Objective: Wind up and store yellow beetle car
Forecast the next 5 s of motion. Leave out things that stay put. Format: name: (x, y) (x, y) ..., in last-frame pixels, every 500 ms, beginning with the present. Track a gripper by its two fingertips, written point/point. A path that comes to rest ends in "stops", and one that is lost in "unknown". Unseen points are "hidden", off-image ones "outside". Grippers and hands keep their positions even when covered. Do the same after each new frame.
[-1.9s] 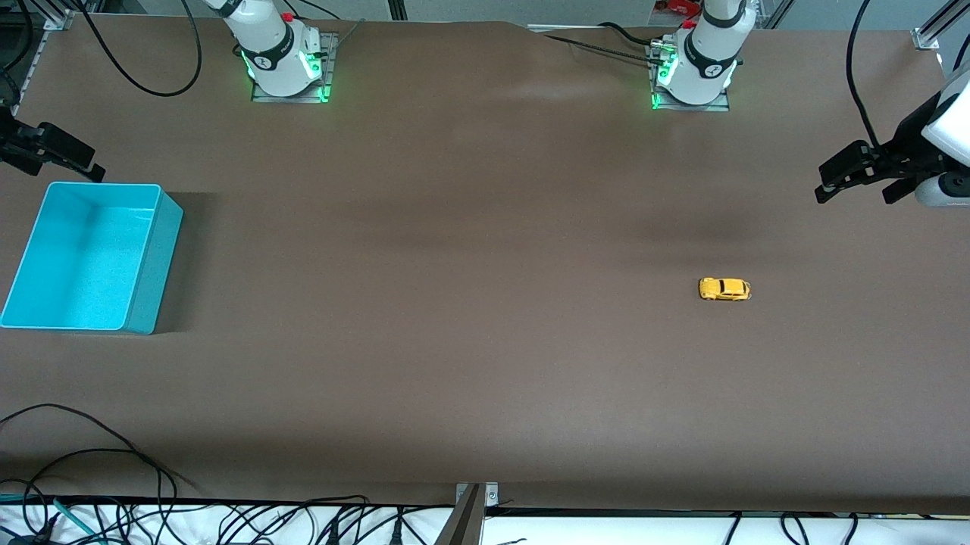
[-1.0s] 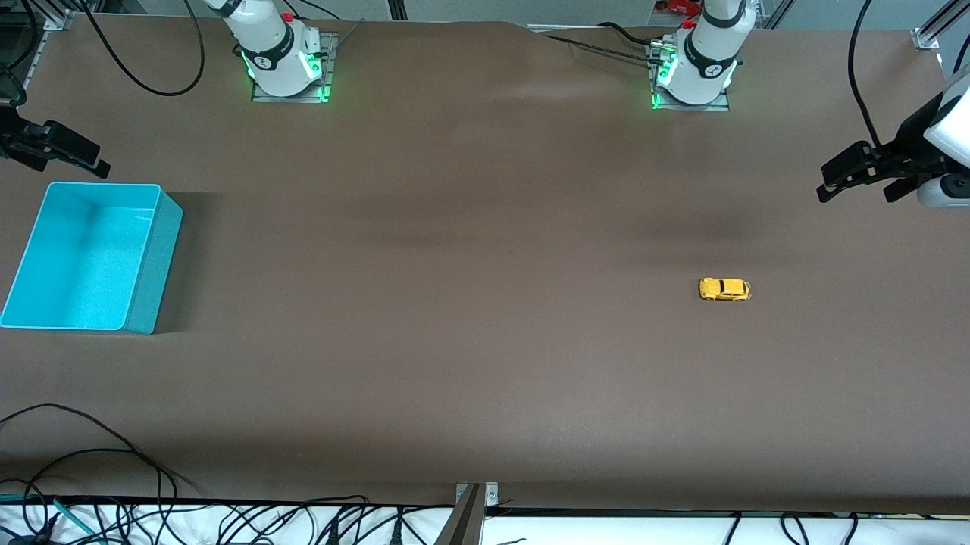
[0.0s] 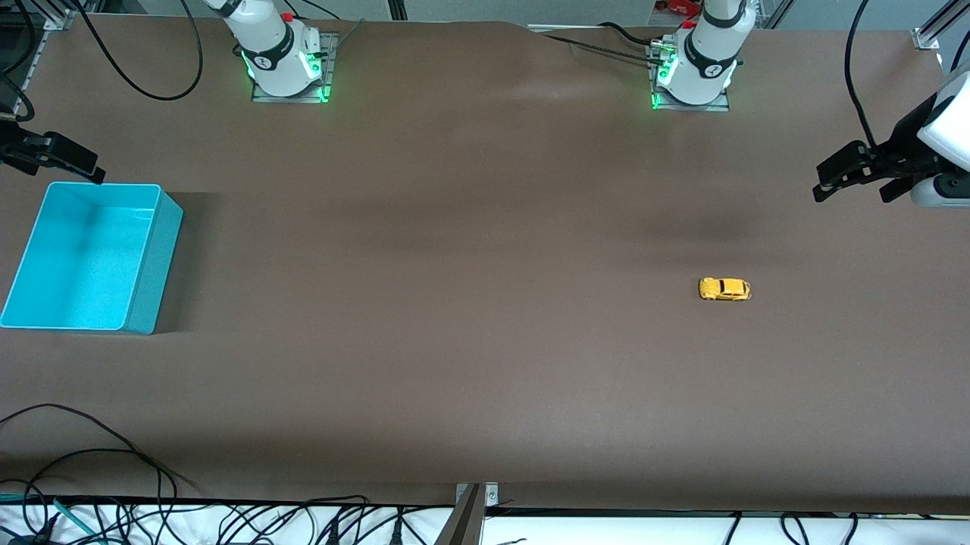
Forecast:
robot's left gripper: (818, 195)/(879, 196) (816, 194)/(877, 196) (815, 194)/(876, 196) (815, 194)/(876, 196) (815, 194)/(876, 196) (814, 195)/(875, 197) (790, 193)/(851, 198) (798, 195)/(858, 198) stops

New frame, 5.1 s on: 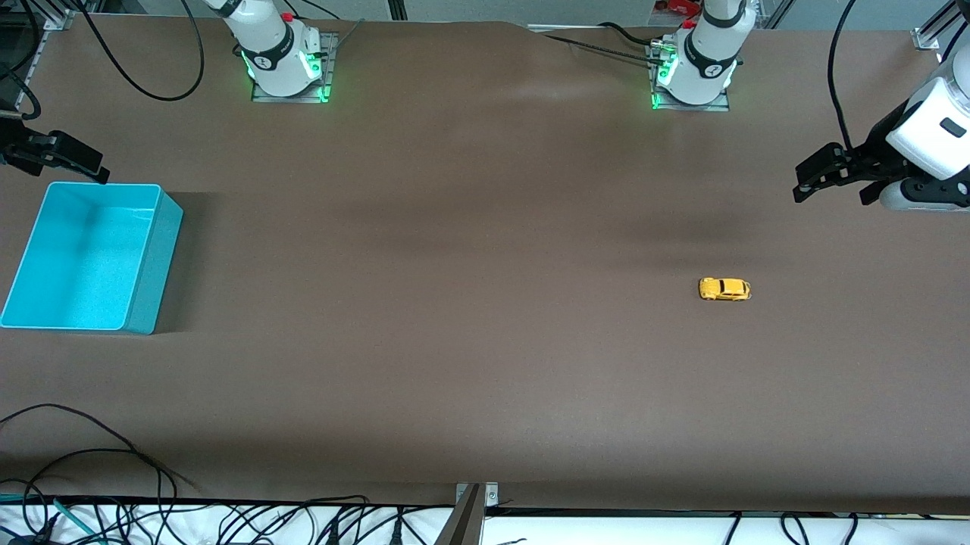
robot's left gripper: (798, 195)/(859, 198) (799, 195)/(859, 198) (799, 195)/(859, 198) (799, 195)/(860, 198) (799, 195)/(860, 198) (800, 195)/(861, 198) (800, 196)/(861, 198) (800, 196)/(861, 198) (810, 205)/(868, 206) (793, 246)/(846, 244) (767, 269)/(815, 266)

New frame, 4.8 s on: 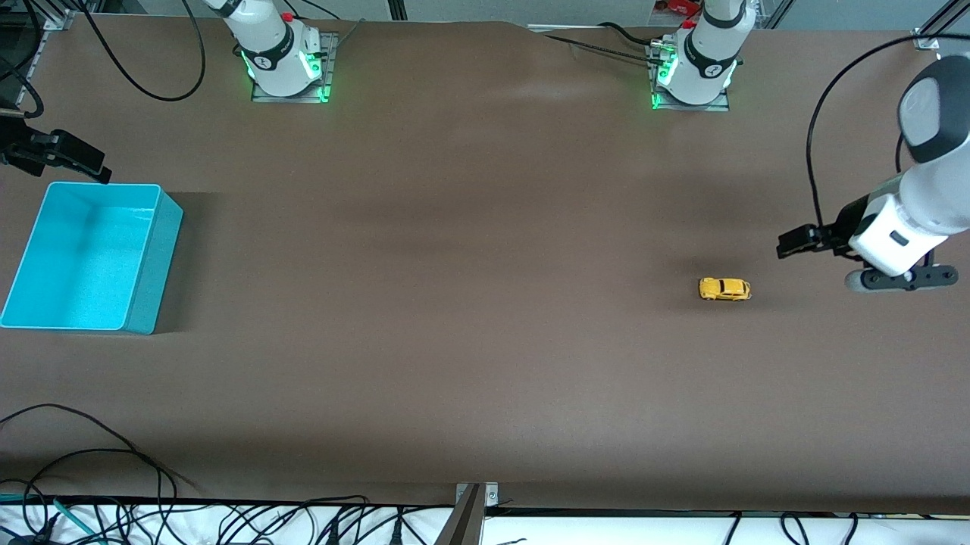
yellow beetle toy car: (724, 289) (724, 289) (724, 289) (724, 289) (724, 289) (725, 288) (726, 286) (726, 283) (725, 282) (734, 282) (749, 282)
robot's left gripper: (781, 251)/(831, 249) (755, 277)/(801, 278) (728, 266)/(769, 283) (727, 253)/(750, 288) (728, 256)/(736, 295) (724, 258)/(727, 296) (726, 261)/(729, 293) (727, 273)/(729, 289) (727, 273)/(727, 289) (728, 272)/(727, 289) (740, 273)/(740, 289)

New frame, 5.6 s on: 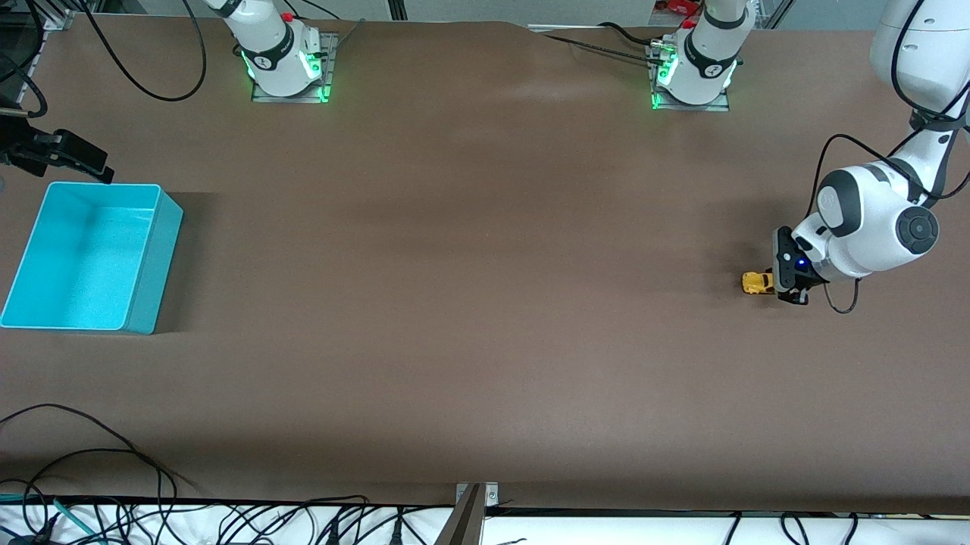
yellow beetle toy car: (767, 282) (767, 282) (767, 282) (767, 282) (795, 282) (803, 282) (802, 282) (742, 282) (553, 288) (316, 299) (232, 306)
robot's left gripper: (767, 273)/(767, 290) (767, 273)/(767, 290) (767, 274)/(767, 290) (770, 274)/(771, 290) (806, 273)/(808, 289) (806, 273)/(808, 289) (801, 264)/(803, 292) (812, 263)/(813, 301) (820, 264)/(821, 303) (835, 267)/(838, 307) (855, 275)/(862, 317)

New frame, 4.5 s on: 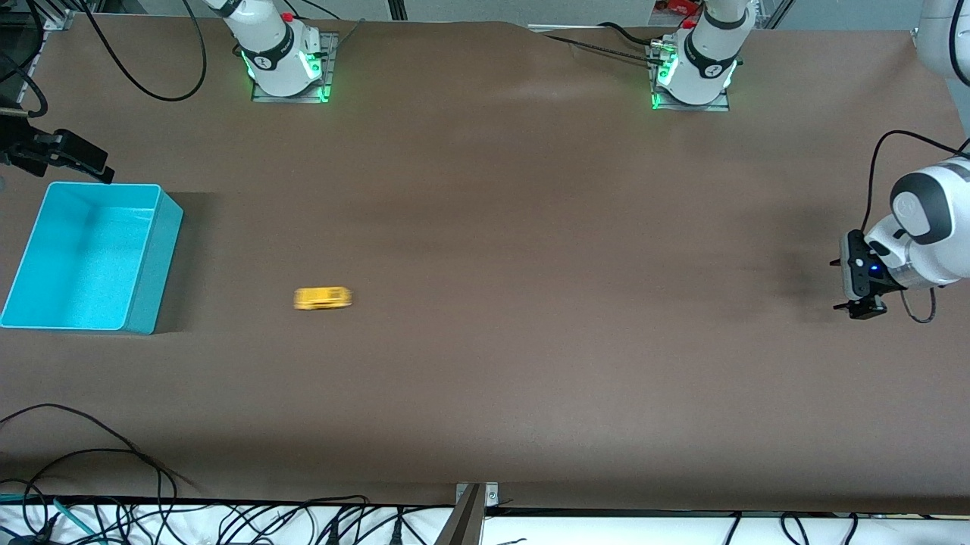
yellow beetle toy car: (323, 298) (239, 305) (192, 309) (192, 309) (192, 309) (192, 309) (192, 309) (192, 307) (178, 302) (125, 290) (81, 266)
robot's left gripper: (833, 267)/(836, 307) (853, 274)/(859, 316) (864, 290)/(880, 333) (852, 296)/(870, 338) (892, 265)/(919, 311) (920, 194)/(965, 240) (922, 139)/outside (865, 107)/(933, 126) (841, 90)/(909, 102) (823, 123)/(887, 134) (827, 128)/(892, 138)
robot's right gripper: (47, 172)/(108, 177) (47, 172)/(108, 177) (51, 175)/(111, 181) (89, 218)/(138, 236) (152, 268)/(179, 303) (173, 287)/(182, 328) (183, 290)/(183, 330) (195, 292)/(192, 324) (190, 296)/(188, 315) (145, 288)/(142, 310) (75, 254)/(69, 275)

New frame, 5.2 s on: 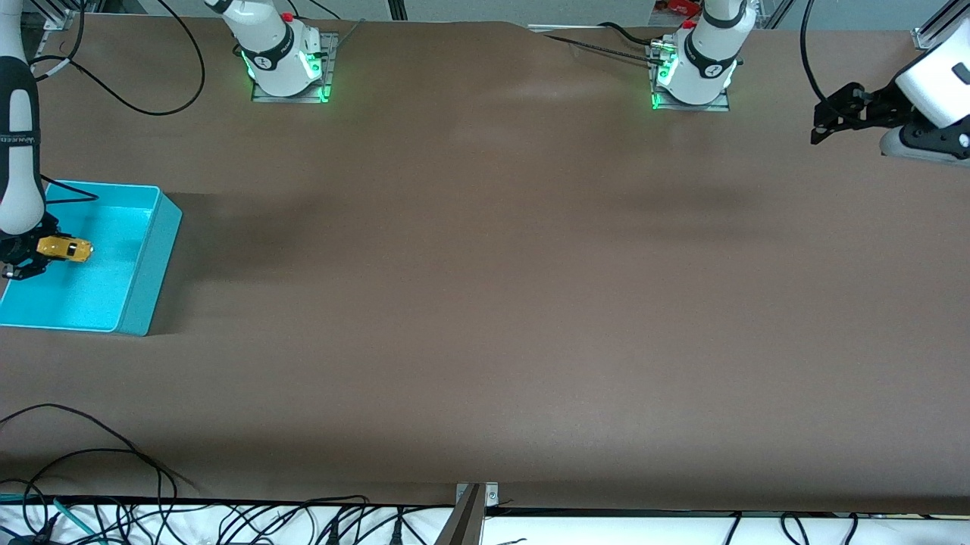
yellow beetle toy car: (64, 248) (87, 242) (100, 241) (100, 241) (101, 241) (106, 241) (114, 241) stops
robot's right gripper: (69, 240)/(64, 261) (90, 234)/(85, 252) (103, 232)/(98, 251) (104, 232)/(99, 251) (104, 232)/(99, 251) (107, 234)/(102, 254) (82, 214)/(70, 253) (44, 193)/(43, 243) (39, 199)/(63, 247) (40, 193)/(91, 215) (55, 186)/(113, 194)

